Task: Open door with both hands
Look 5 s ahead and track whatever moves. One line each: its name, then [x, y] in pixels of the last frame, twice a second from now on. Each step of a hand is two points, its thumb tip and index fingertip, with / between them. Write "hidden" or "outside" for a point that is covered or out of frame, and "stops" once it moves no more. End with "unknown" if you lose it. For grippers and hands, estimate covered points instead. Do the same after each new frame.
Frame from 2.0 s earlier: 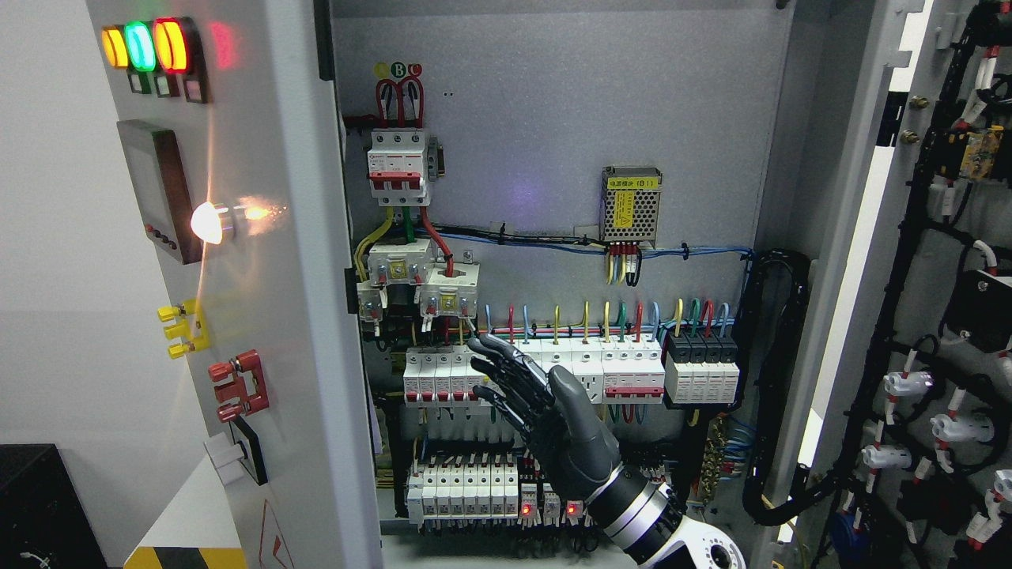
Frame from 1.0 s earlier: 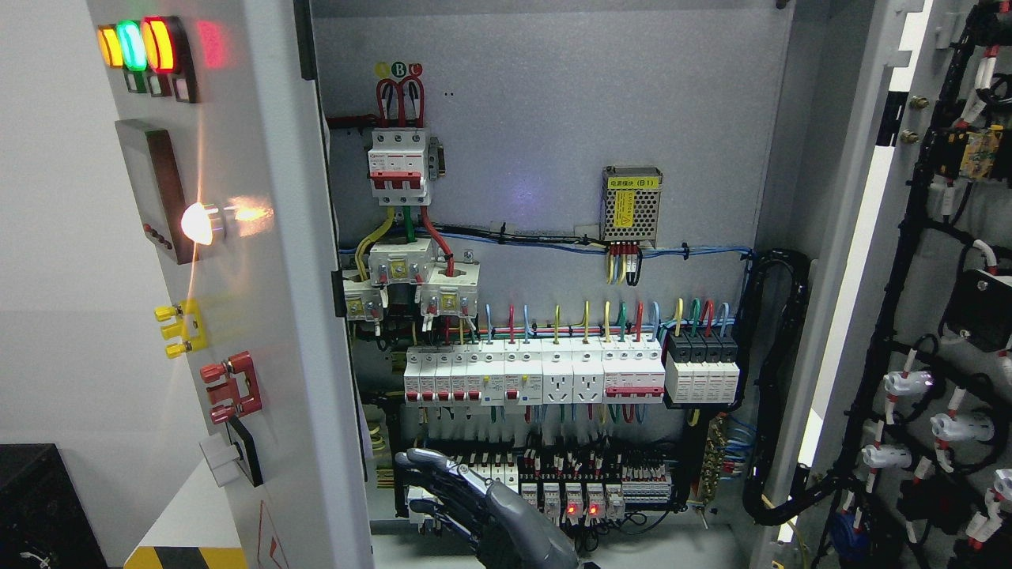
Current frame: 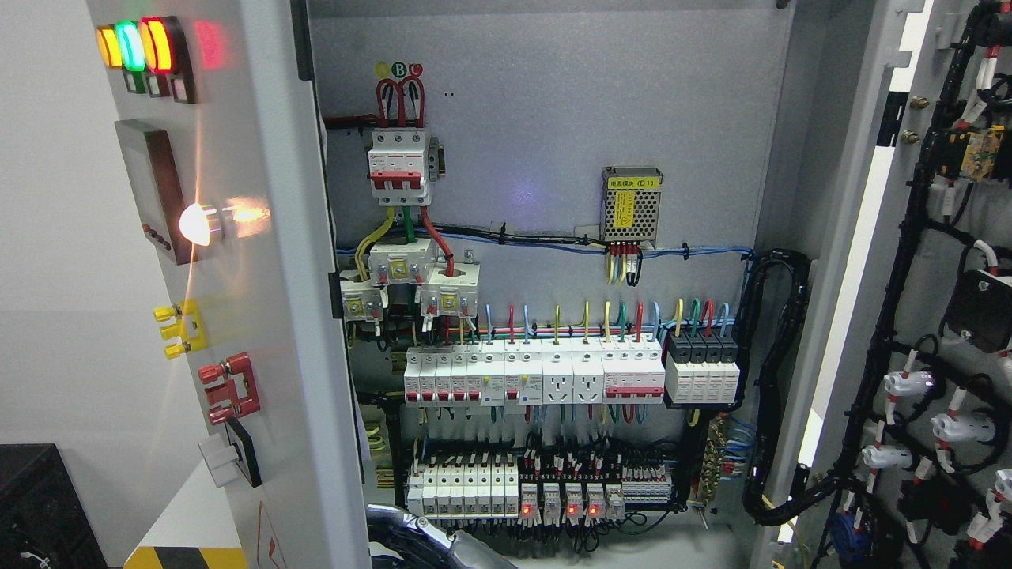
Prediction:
grey cabinet door with indicator lights and meter: [234, 284] [234, 284] [231, 284] [208, 284] [184, 284] [156, 284] [127, 284] [108, 287] [99, 290] stops
right robot hand: [455, 534]/[362, 509] [435, 544]/[346, 521] [403, 561]/[323, 544] [375, 565]/[292, 551] [357, 567]/[274, 555] outside outside outside outside outside [395, 567]/[315, 561]

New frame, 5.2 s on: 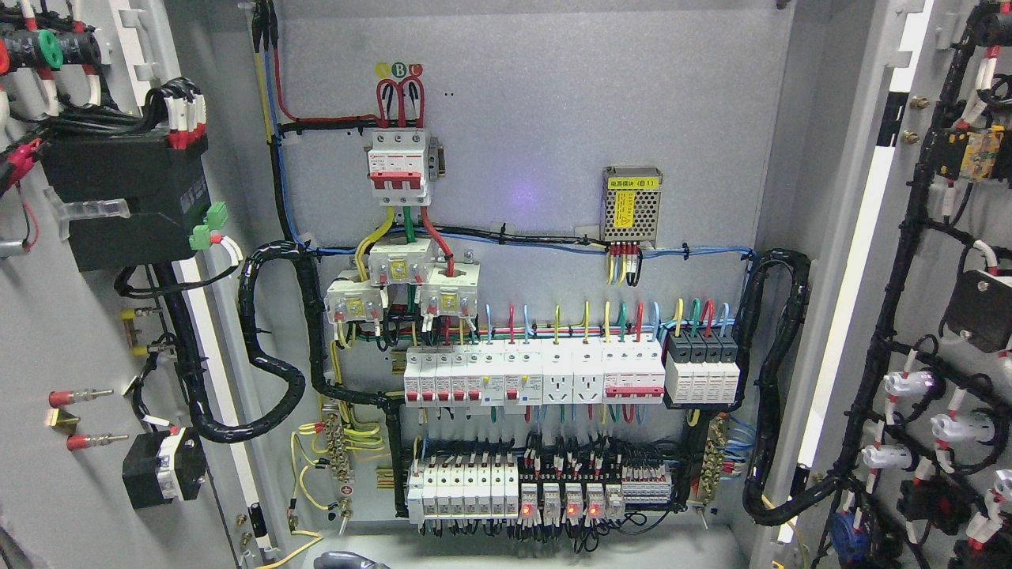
right robot hand: [395, 567]/[315, 561] [488, 567]/[412, 556] outside outside outside outside outside [859, 541]/[832, 520] [878, 537]/[844, 517] [929, 547]/[898, 524] [960, 545]/[927, 522]

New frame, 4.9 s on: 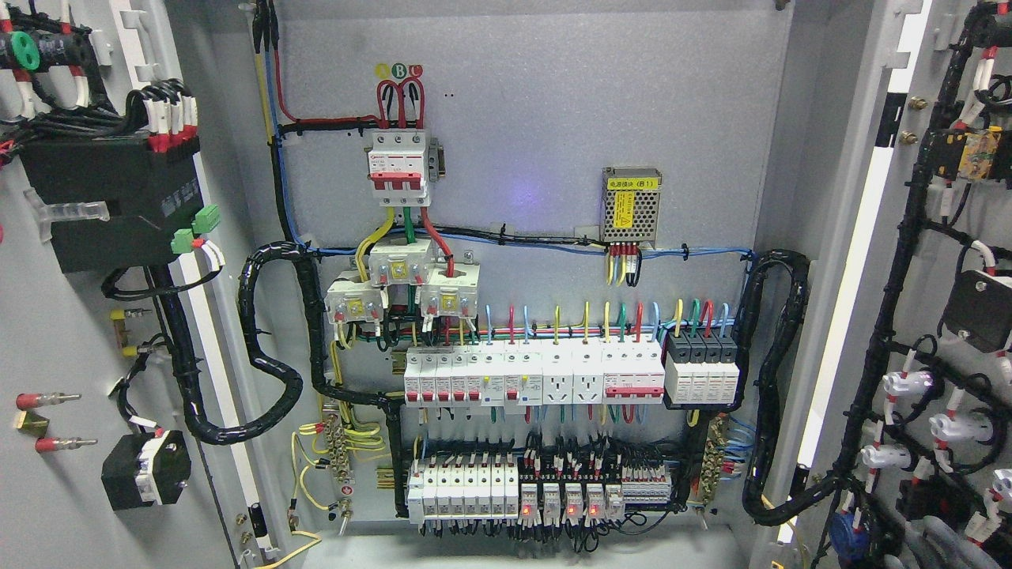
grey cabinet door with indicator lights and meter: [90, 294] [85, 295] [79, 296] [74, 297] [68, 298] [65, 300] [62, 300] stops

